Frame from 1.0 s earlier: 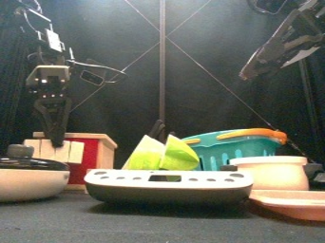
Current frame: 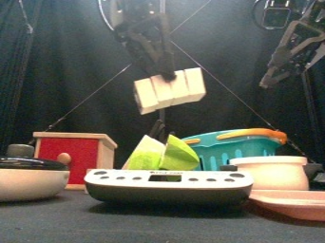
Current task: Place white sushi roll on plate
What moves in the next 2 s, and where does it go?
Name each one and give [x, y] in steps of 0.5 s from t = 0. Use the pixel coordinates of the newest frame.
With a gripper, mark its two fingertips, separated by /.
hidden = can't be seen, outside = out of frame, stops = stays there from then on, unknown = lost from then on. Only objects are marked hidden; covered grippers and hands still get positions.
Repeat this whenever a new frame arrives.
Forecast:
white sushi roll: [170, 90] [266, 95] [309, 125] [318, 149] [321, 172]
left gripper: [170, 81]/[165, 80] [266, 85]/[253, 86] [312, 114]/[294, 115] [321, 137]/[302, 136] [323, 147]/[302, 148]
right gripper: [266, 88]/[261, 85] [280, 91]/[275, 88] [287, 93]/[282, 90] stops

